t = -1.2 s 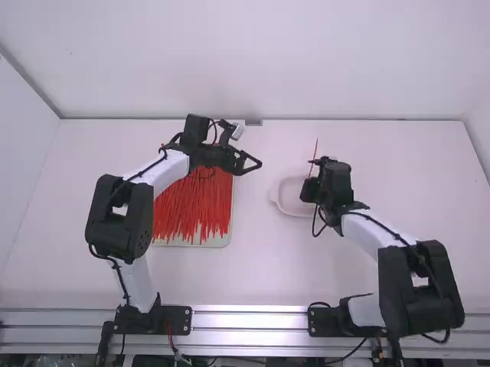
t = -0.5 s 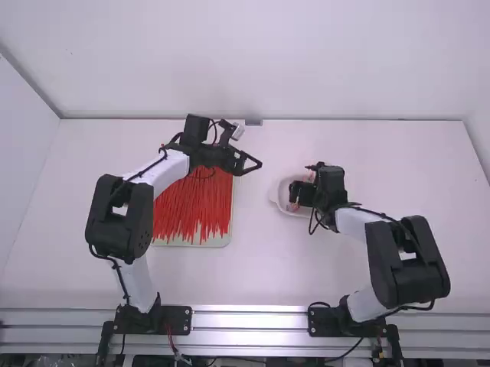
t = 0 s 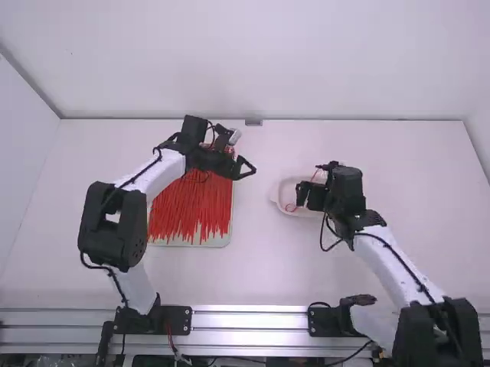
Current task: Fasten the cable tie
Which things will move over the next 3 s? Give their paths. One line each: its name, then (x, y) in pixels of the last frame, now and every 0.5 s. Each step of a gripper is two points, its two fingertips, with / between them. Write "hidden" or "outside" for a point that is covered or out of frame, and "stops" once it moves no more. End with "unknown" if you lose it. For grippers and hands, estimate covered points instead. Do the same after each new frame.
robot's left gripper: (237, 165)/(255, 171) (213, 157)/(238, 165) (190, 159)/(220, 166) (157, 154)/(184, 157) (145, 160)/(163, 161) (154, 192)/(159, 192) (161, 211)/(161, 211)
robot's right gripper: (297, 186)/(325, 190) (303, 189)/(333, 193) (303, 189)/(334, 193) (335, 187)/(361, 192) (338, 212)/(354, 212) (345, 212)/(351, 212) (351, 209)/(351, 209)

